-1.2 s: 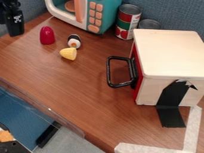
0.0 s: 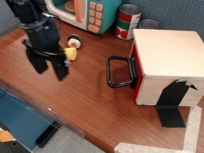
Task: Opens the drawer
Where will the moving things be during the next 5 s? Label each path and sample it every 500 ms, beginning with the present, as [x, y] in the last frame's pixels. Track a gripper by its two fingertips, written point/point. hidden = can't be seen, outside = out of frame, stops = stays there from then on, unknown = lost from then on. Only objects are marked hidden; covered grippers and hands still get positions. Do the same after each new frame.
wooden drawer with red front and black handle: [159, 69] [159, 69] [159, 69] [159, 69] [159, 69] [159, 69] [148, 69] [134, 68] [123, 68] [118, 69] [116, 69]
black robot gripper: [40, 73]/[61, 80] [73, 71]/[95, 74] [94, 68]/[118, 69] [96, 72]/[120, 72] [100, 80]/[117, 79] [104, 82]/[112, 82] [94, 83]/[101, 83] [81, 83]/[87, 83] [69, 82]/[75, 82] [64, 82]/[70, 82] [61, 82]/[68, 82]

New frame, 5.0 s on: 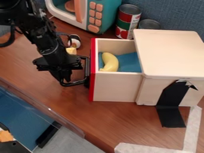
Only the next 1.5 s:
wooden drawer with red front and black handle: [116, 69] [113, 69] stops
black robot gripper: [61, 82]/[68, 82] [57, 81]/[64, 81] [52, 81]/[69, 82] [54, 69]/[76, 72]

